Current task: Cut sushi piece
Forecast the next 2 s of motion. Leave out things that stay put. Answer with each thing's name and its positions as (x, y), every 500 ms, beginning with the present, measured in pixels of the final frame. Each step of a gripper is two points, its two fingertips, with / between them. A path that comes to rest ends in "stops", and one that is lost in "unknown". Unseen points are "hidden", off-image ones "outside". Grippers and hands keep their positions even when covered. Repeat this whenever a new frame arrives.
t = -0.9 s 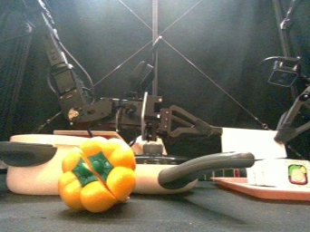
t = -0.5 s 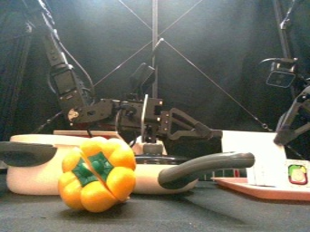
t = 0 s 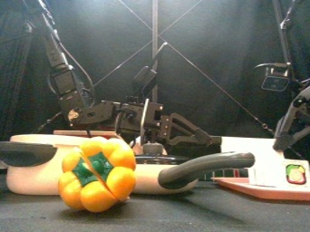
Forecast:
toy knife with white blade: (247, 152) (245, 159) (243, 164) stops
robot's left gripper: (202, 138)/(207, 134) (201, 146)/(205, 144) (201, 151)/(205, 149) (201, 150)/(205, 149) (202, 124)/(206, 121)
robot's right gripper: (276, 148)/(274, 150) (276, 156)/(273, 158) (276, 162)/(274, 164) (274, 163)/(272, 165) (265, 145)/(263, 147)

